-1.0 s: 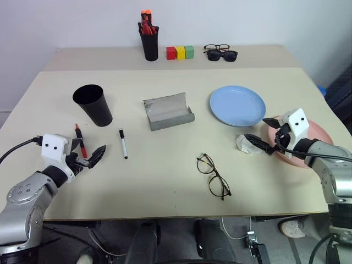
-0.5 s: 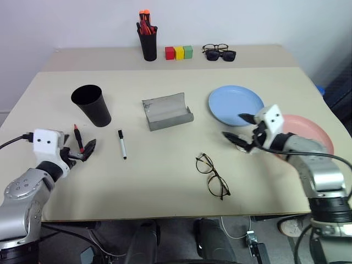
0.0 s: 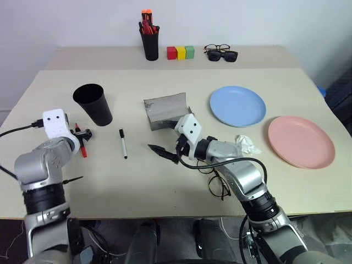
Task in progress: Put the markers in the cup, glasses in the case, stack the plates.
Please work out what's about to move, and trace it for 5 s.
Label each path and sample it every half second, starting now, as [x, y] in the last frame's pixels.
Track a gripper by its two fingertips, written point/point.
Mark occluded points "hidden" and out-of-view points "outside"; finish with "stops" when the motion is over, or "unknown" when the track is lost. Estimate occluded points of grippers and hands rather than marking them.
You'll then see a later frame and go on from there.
red marker: [81, 141] [65, 133] [81, 120] [96, 108] [100, 105] stops
white marker with black cap: [123, 144] [123, 144] [123, 144] [123, 144] [123, 144] hidden [97, 47] [79, 70] [98, 104] stops
gray glasses case: [168, 112] [168, 112] [168, 112] [168, 112] [168, 112] [168, 112] [168, 112] [168, 112] [168, 112] [168, 115] [167, 125]
left gripper: [66, 129]/[90, 131] [57, 119]/[62, 120] [62, 93]/[75, 94] [67, 68]/[88, 68] [98, 112]/[122, 114] [116, 131]/[124, 131] [99, 52]/[104, 51] [62, 44]/[75, 44] [99, 73]/[120, 80] [154, 98]/[167, 115] [158, 114]/[166, 130]
right gripper: [147, 145]/[162, 122] [150, 148]/[164, 125] [150, 134]/[167, 114] [151, 121]/[170, 102] [163, 120]/[181, 101] [161, 126]/[178, 106] [159, 125]/[176, 105] [151, 119]/[170, 99] [163, 121]/[181, 100] [186, 131]/[203, 110] [197, 151]/[212, 131]

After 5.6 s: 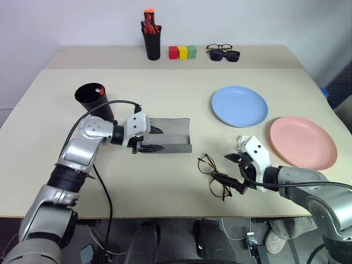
gray glasses case: [166, 136] [166, 136] [166, 136] [167, 137] [167, 137] [165, 141] [161, 150] [158, 156] stops
round thin-framed glasses: [213, 176] [201, 155] [185, 135] [167, 140] [167, 143] [164, 145] [161, 149] hidden hidden hidden hidden
blue plate: [237, 106] [237, 106] [237, 106] [237, 106] [237, 106] [237, 106] [237, 106] [242, 104] [253, 99] [300, 128] [306, 142]
left gripper: [163, 133]/[165, 148] [143, 135]/[149, 149] [124, 137]/[135, 148] [124, 138]/[134, 147] [148, 112]/[150, 113] [165, 113]/[166, 116] [159, 130]/[160, 133] [157, 141]/[159, 144] [171, 134]/[173, 137] [186, 136]/[187, 138] [181, 137]/[182, 139]
right gripper: [211, 174]/[224, 156] [200, 153]/[208, 143] [185, 132]/[187, 130] [167, 136]/[169, 130] [173, 137]/[178, 119] [191, 152]/[198, 135] [199, 144]/[208, 128] [214, 132]/[222, 120] [240, 123]/[242, 117] [268, 144]/[274, 134] [256, 151]/[265, 138]

